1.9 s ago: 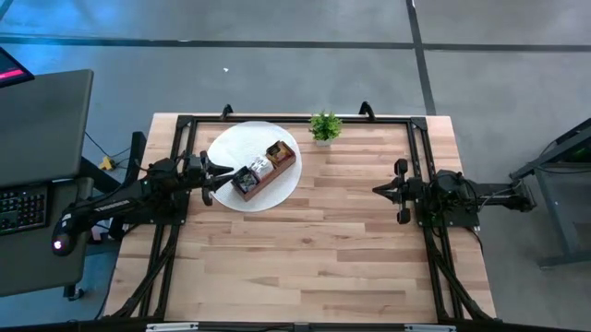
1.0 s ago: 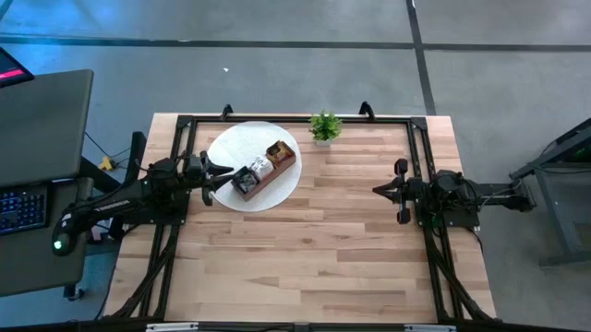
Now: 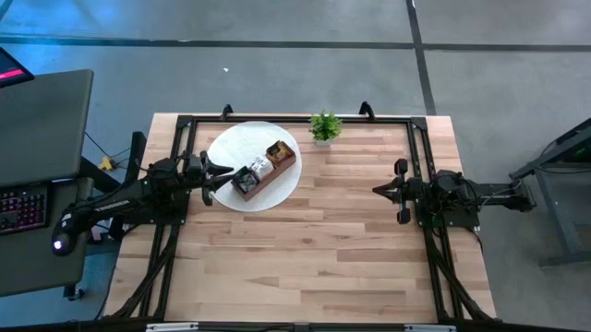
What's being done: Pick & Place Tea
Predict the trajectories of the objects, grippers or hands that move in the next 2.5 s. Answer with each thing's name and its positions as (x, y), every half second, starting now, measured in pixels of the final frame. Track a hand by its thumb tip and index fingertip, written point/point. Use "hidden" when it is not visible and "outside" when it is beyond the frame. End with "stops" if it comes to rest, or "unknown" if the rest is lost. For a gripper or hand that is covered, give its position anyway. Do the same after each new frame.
human hand: outside (24, 248)/(41, 233) (42, 239)/(51, 226) stops

